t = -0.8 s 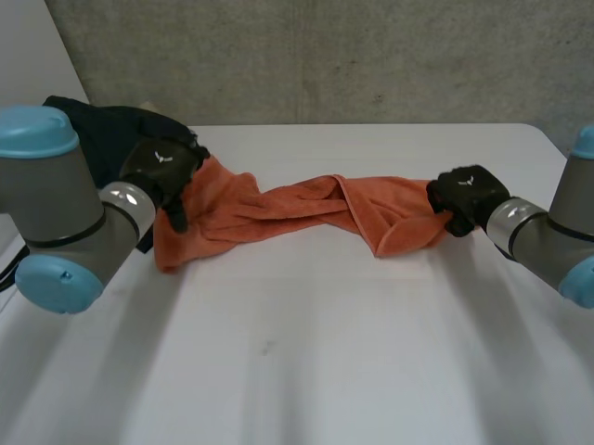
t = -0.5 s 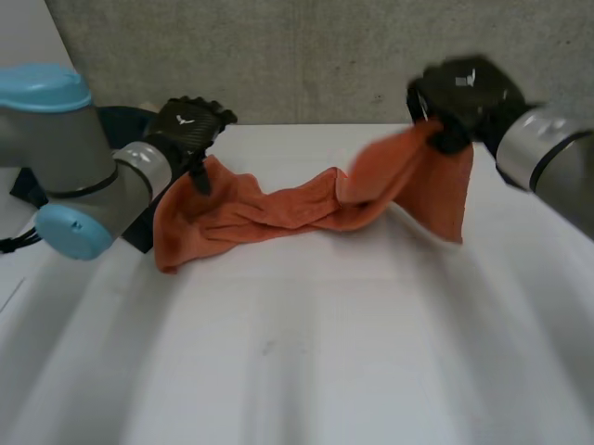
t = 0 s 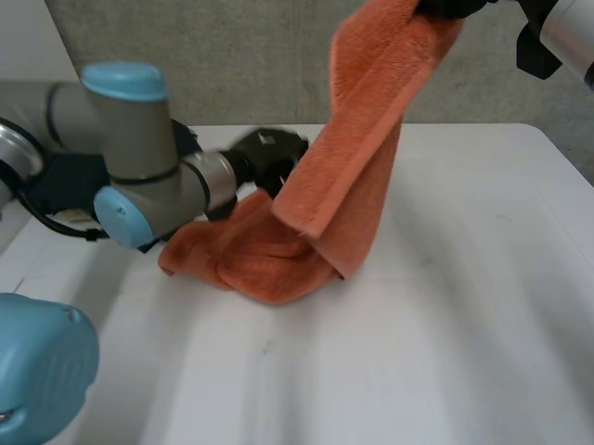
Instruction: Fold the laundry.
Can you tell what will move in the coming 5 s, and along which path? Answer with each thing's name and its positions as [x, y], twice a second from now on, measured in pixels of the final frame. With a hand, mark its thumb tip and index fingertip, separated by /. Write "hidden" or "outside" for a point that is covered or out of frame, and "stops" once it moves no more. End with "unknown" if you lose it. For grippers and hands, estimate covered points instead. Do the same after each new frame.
orange towel: [319, 180] [288, 130] [290, 190] [294, 236] [304, 229] [312, 225] [340, 211] [362, 205] [362, 215] [362, 224] [358, 224]
left robot hand: [279, 196]/[303, 161] [206, 102]/[213, 80] [177, 160]/[193, 133] [154, 209]/[179, 177] [153, 226]/[184, 185] [155, 231]/[184, 195] [147, 180]/[165, 153] [145, 154]/[155, 131] [158, 180]/[165, 159] [171, 206]/[175, 186] [167, 201]/[171, 182]
right robot hand: [441, 13]/[420, 8] [477, 87]/[471, 60] [461, 192]/[427, 155] [448, 268]/[397, 225] [449, 228]/[421, 200] [451, 205]/[437, 185] [510, 157]/[499, 134] [545, 142]/[532, 114] [523, 195]/[500, 158] [501, 248]/[469, 202] [510, 262]/[475, 227]

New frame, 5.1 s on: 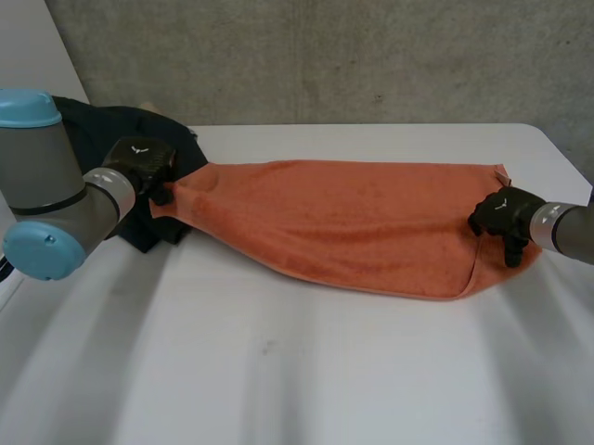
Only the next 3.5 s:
orange towel: [357, 223] [356, 225] [353, 240] [353, 240] [354, 256] [356, 272] [356, 273] [352, 251]
left robot hand: [166, 200]/[170, 182] [151, 211]/[157, 192] [128, 234]/[136, 216] [137, 224]/[143, 206] [132, 264]/[141, 242] [127, 304]/[139, 279] [136, 302]/[149, 274] [166, 239]/[177, 210]
right robot hand: [512, 264]/[476, 232] [534, 249]/[511, 233] [538, 265]/[505, 225] [515, 311]/[486, 262] [544, 317]/[519, 281] [574, 324]/[551, 299] [570, 300]/[550, 271] [515, 228]/[499, 174]

